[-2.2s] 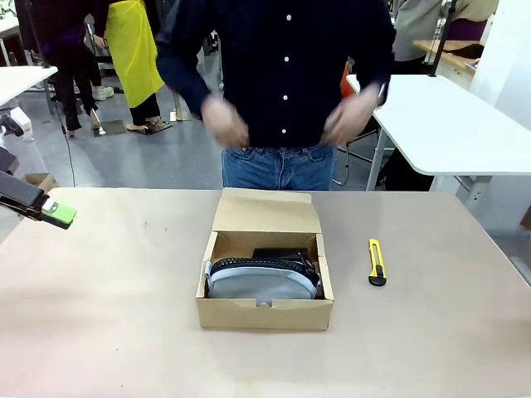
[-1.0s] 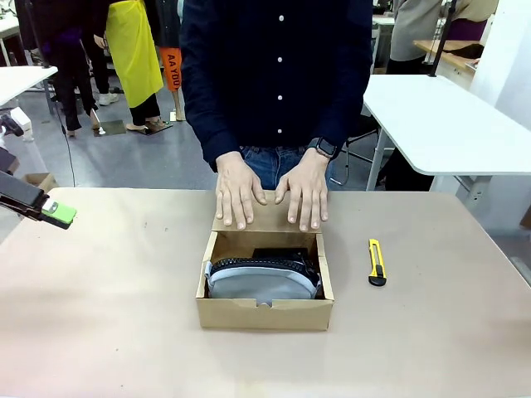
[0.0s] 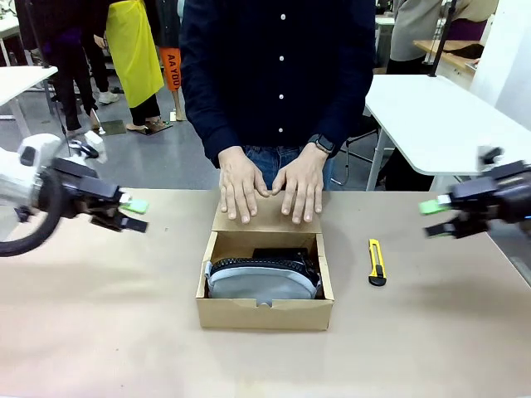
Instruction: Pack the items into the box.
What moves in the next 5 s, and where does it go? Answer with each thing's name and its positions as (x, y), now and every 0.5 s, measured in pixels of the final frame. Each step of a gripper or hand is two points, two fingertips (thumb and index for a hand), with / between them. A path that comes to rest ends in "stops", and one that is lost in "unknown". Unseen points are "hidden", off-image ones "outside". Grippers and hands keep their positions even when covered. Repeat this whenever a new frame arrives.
brown cardboard box: (265, 264) (265, 264) (265, 264) (265, 264) (265, 264) (265, 256) (266, 244) (266, 241) (266, 239) (266, 240) (266, 250)
hand on the left: (267, 196)/(254, 214) (242, 194)/(233, 208) (222, 192)/(216, 204) outside outside outside outside outside outside outside outside
hand on the right: (274, 193)/(285, 213) (295, 193)/(304, 208) (313, 193)/(318, 205) (311, 193)/(317, 205) (309, 193)/(315, 205) (310, 191)/(316, 204) (318, 189)/(322, 202) (325, 188)/(328, 202) stops
robot's left gripper: (141, 211)/(142, 227) (170, 208)/(173, 231) (185, 201)/(185, 224) (214, 199)/(211, 220) (221, 202)/(218, 223) (225, 192)/(227, 210) (219, 190)/(224, 204) (214, 193)/(218, 207) (214, 193)/(219, 206) (221, 183)/(229, 180) (215, 196)/(227, 182)
robot's right gripper: (432, 234)/(429, 210) (380, 242)/(371, 220) (362, 235)/(352, 213) (325, 229)/(315, 206) (310, 227)/(302, 204) (305, 212)/(300, 188) (311, 208)/(308, 187) (315, 211)/(312, 195) (313, 211)/(310, 196) (310, 193)/(307, 196) (311, 187)/(309, 202)

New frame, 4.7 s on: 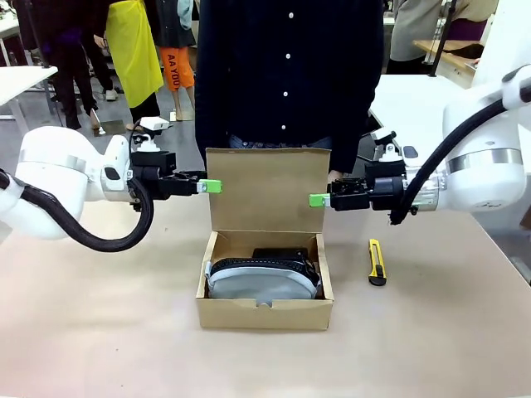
brown cardboard box: (266, 241) (266, 255) (266, 268) (266, 268) (266, 280) stops
robot's left gripper: (221, 187)/(230, 178) (210, 207)/(225, 189) (217, 231)/(232, 206) (211, 230)/(224, 205) (158, 212)/(176, 182) (141, 194)/(154, 164) (209, 231)/(221, 199) (240, 273)/(252, 238) (231, 291)/(245, 258) (230, 285)/(245, 254) (193, 219)/(208, 194)
robot's right gripper: (312, 190)/(309, 198) (310, 189)/(308, 209) (305, 212)/(303, 234) (320, 202)/(316, 223) (368, 170)/(362, 188) (373, 159)/(367, 176) (307, 197)/(306, 223) (289, 245)/(293, 276) (295, 261)/(299, 290) (305, 243)/(307, 271) (331, 183)/(326, 197)

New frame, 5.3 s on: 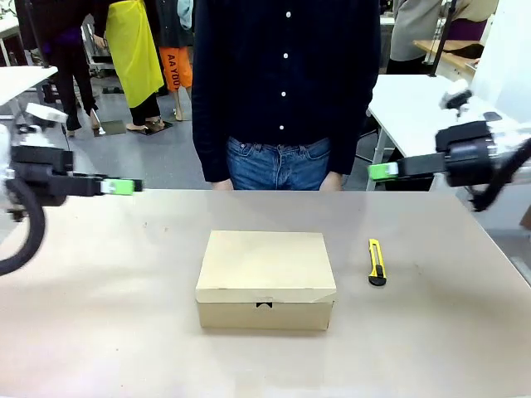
brown cardboard box: (266, 281) (266, 281) (266, 281) (266, 281) (266, 255) (271, 235) (279, 231) stops
hand on the left: (232, 194)/(226, 206) (231, 194)/(224, 206) (237, 186)/(231, 194) (224, 202)/(215, 225) (262, 180)/(256, 213) (265, 166)/(266, 199) (215, 182)/(222, 216) (235, 197)/(224, 211) (239, 202)/(223, 212) (238, 203)/(222, 211) (240, 187)/(218, 194)
hand on the right: (320, 192)/(327, 203) (319, 192)/(326, 203) (309, 184)/(313, 192) (324, 202)/(326, 224) (323, 232)/(312, 257) (317, 221)/(309, 245) (324, 184)/(333, 216) (316, 205)/(334, 220) (316, 211)/(334, 224) (318, 211)/(334, 223) (315, 197)/(333, 205)
robot's left gripper: (141, 191)/(152, 184) (62, 188)/(67, 197) (75, 189)/(82, 197) stops
robot's right gripper: (365, 175)/(362, 172) (456, 199)/(468, 182) (438, 196)/(451, 181) stops

